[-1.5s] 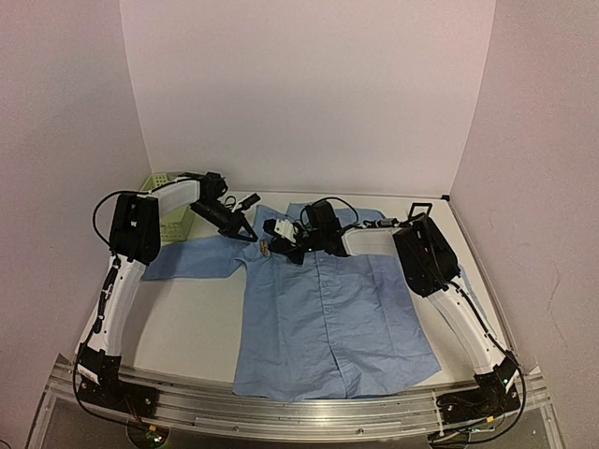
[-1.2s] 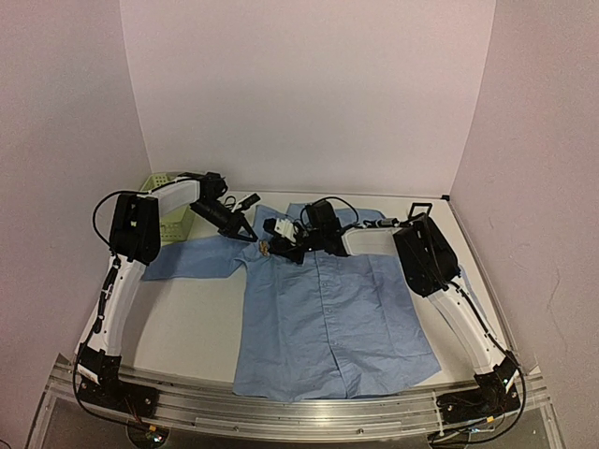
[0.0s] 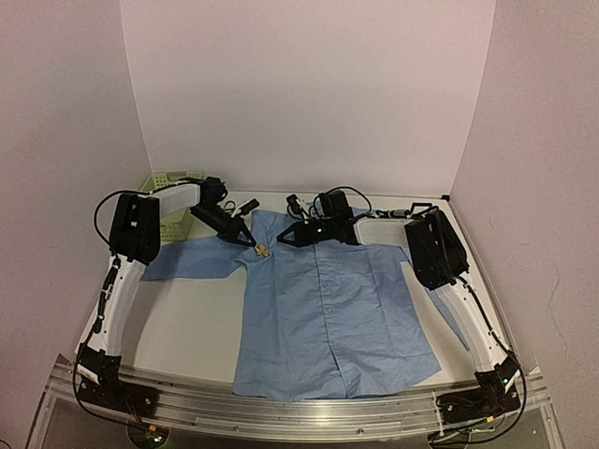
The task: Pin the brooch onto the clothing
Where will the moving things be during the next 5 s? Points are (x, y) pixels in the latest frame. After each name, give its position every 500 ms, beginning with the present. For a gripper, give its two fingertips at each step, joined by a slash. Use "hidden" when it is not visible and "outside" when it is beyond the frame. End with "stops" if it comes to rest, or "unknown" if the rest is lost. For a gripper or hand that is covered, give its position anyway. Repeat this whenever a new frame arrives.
robot's right gripper: (280, 239)/(280, 239) (281, 240)/(281, 240) (275, 246)/(275, 246) (268, 247)/(268, 247) (263, 246)/(263, 246) (262, 247)/(262, 247) (262, 244)/(262, 244) stops

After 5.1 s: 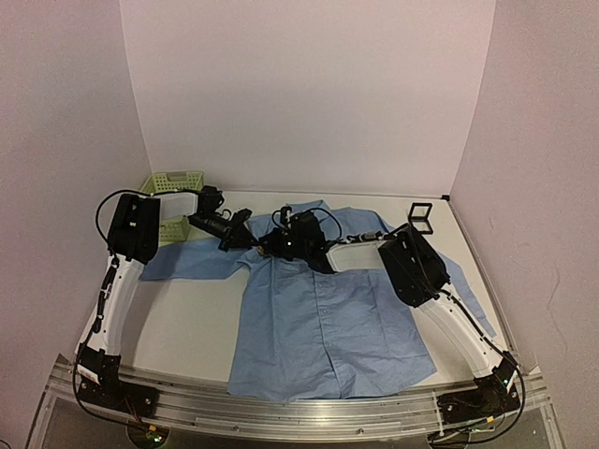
robot's right gripper: (260, 242)/(260, 242) (261, 239)/(261, 239) (263, 238)/(263, 238) (265, 238)/(265, 238) (264, 234)/(264, 234) (270, 227)/(275, 230) (282, 224)/(286, 220) (284, 247)/(286, 240) (281, 238)/(285, 229) (284, 242)/(290, 234) (286, 255)/(289, 252)

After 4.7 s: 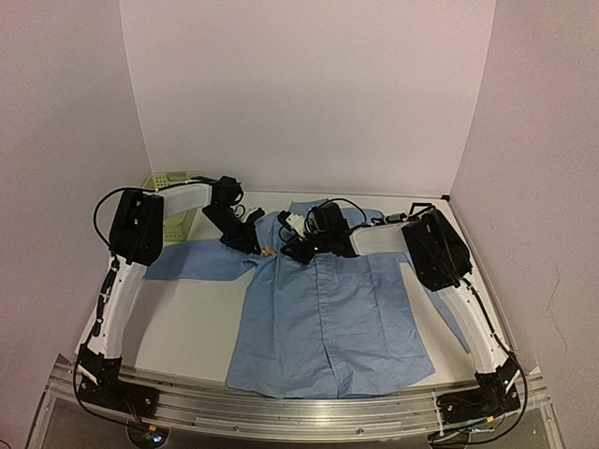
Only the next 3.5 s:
robot's left gripper: (256, 255)/(260, 254) (256, 258)/(256, 257) (257, 261)/(257, 261) (256, 260)/(257, 260) (256, 260)/(256, 259) (250, 255)/(257, 252) (203, 214)/(223, 218) (163, 213)/(194, 214)
robot's right gripper: (282, 252)/(288, 245) (292, 263)/(295, 260) (285, 250)/(287, 248) (284, 255)/(284, 255) (281, 255)/(282, 254) (283, 249)/(297, 238) (360, 189)/(386, 189) (435, 214)/(464, 225)

